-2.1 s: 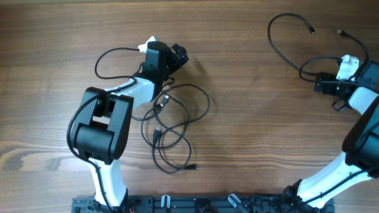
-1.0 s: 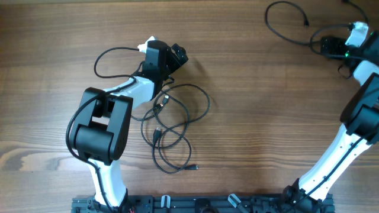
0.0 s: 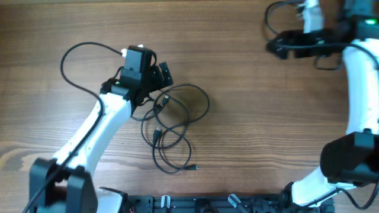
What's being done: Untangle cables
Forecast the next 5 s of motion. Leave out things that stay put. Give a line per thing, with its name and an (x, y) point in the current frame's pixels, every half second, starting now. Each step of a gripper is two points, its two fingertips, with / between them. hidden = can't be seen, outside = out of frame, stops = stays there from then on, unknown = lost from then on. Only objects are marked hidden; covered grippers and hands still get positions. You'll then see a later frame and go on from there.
black cable with silver plug: (158, 114) (158, 114) (157, 115) (156, 116) (155, 117) (166, 105) (177, 93) (188, 86) (202, 83) (216, 81) (224, 68)
long black cable: (179, 130) (179, 130) (178, 131) (176, 132) (175, 133) (178, 132) (181, 131) (185, 131) (191, 133) (196, 136) (200, 138)
robot's left gripper: (141, 81)/(167, 72) (109, 98)/(132, 79) (105, 99)/(128, 80) (106, 99)/(128, 80) (106, 99)/(128, 80) (109, 100)/(132, 81) (112, 100)/(134, 81) (113, 100)/(135, 81) (116, 100)/(138, 81) (143, 92)/(171, 90) (170, 102)/(194, 114)
robot's right gripper: (265, 48)/(287, 45) (198, 92)/(218, 82) (170, 118)/(186, 104) (169, 120)/(185, 109) (178, 116)/(178, 116) (180, 73)/(181, 72) (179, 55)/(179, 55) (204, 89)/(204, 88) (236, 85)/(236, 85) (237, 81)/(237, 81) (233, 59)/(233, 59)

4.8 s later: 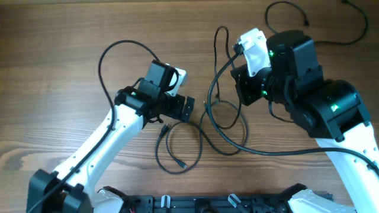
black cable with silver plug: (224, 80) (222, 57) (220, 50) (220, 49) (220, 49) (217, 50) (243, 57) (270, 64) (286, 72) (296, 82) (305, 92)
long black cable: (200, 138) (199, 136) (198, 134) (197, 132) (197, 128) (183, 104) stops
robot's left gripper: (165, 97)/(192, 107) (174, 103)/(196, 118) (177, 98)/(198, 114) (193, 109)/(194, 110) (194, 101)/(194, 101) (162, 82)/(176, 83) (163, 90)/(188, 90) (175, 94)/(199, 95) (186, 97)/(211, 97) stops
robot's right gripper: (232, 72)/(233, 72) (230, 39)/(231, 39) (229, 30)/(229, 30) (228, 30)/(228, 30) (229, 38)/(230, 38) (230, 41)/(230, 40) (259, 28)/(259, 28) (295, 30)/(296, 31) (312, 51)/(313, 51) (337, 62)/(356, 71) (303, 65)/(333, 73)

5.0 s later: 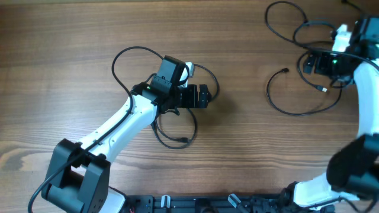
black cable with silver plug: (305, 92) (305, 92) (306, 92) (315, 93) (331, 96) (339, 96) stops
robot's left gripper: (186, 96)/(211, 97) (186, 97)/(211, 97) (186, 97)/(211, 97) (186, 97)/(211, 97) (186, 97)/(211, 97) (186, 97)/(210, 97) (179, 94)/(204, 93) (139, 92)/(163, 81) (119, 97)/(140, 81) stops
robot's right gripper: (303, 65)/(333, 73) (295, 65)/(319, 69) (301, 71)/(311, 73) (319, 72)/(321, 73) (364, 74)/(364, 74) (352, 69)/(378, 82) (312, 32)/(342, 37) (229, 60)/(254, 54) (185, 89)/(206, 77) (162, 110)/(181, 96) (163, 97)/(179, 87)

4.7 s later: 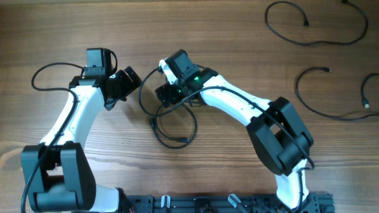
long black cable: (182, 106) (184, 106) (184, 100) (185, 91) (186, 92) (186, 93) (185, 93) (192, 98) (199, 104) (195, 97) (189, 90)
robot's left gripper: (117, 97)/(139, 81) (117, 97)/(139, 81) (118, 98)/(139, 82) (139, 94)/(161, 87) (148, 92)/(173, 92) (147, 92)/(172, 91) (143, 96)/(168, 96) (142, 96)/(168, 97) (137, 103)/(162, 103) (133, 104)/(158, 102) (130, 104)/(154, 100)
robot's right gripper: (158, 97)/(178, 84) (170, 93)/(177, 88) (181, 87)/(181, 87) (185, 56)/(186, 56) (184, 60)/(185, 60) (182, 67)/(182, 67) (182, 66)/(182, 66) (180, 67)/(181, 67) (211, 74)/(211, 74) (274, 85)/(279, 84) (227, 83)/(241, 79)

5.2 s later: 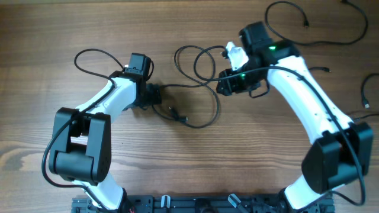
long black cable: (189, 90) (189, 90) (188, 90) (187, 90) (188, 93) (188, 96) (183, 94) (176, 89) (175, 68) (181, 52) (181, 44)
robot's left gripper: (130, 104)/(155, 99) (132, 103)/(156, 98) (133, 102)/(155, 97) (136, 101)/(152, 98) (145, 98)/(145, 98) (138, 99)/(139, 99) (104, 102)/(104, 102) (91, 99)/(91, 99) (87, 81)/(87, 81) (94, 61)/(95, 61) (92, 64)/(107, 47)
robot's right gripper: (217, 90)/(231, 88) (209, 102)/(228, 105) (210, 114)/(228, 118) (212, 116)/(224, 118) (220, 117)/(221, 117) (238, 125)/(239, 125) (256, 122)/(257, 122) (254, 110)/(254, 110) (250, 88)/(250, 88) (262, 67)/(262, 67) (258, 56)/(276, 70)

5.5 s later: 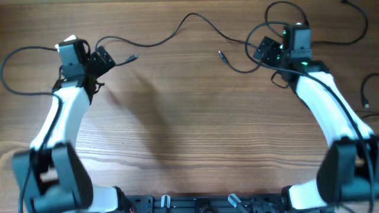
robot's left gripper: (82, 70)/(106, 56) (101, 93)/(132, 88) (110, 96)/(141, 93) (110, 96)/(141, 93) (100, 85)/(134, 84) (103, 95)/(137, 100) (104, 102)/(136, 106) (104, 105)/(136, 109) (106, 112)/(136, 113) stops
robot's right gripper: (260, 47)/(285, 60) (276, 70)/(307, 81) (274, 78)/(306, 89) (271, 79)/(301, 90) (271, 79)/(301, 90) (271, 80)/(301, 90) (271, 80)/(301, 90) (271, 80)/(301, 90) (271, 80)/(301, 90) (271, 80)/(301, 90) (271, 76)/(302, 87)

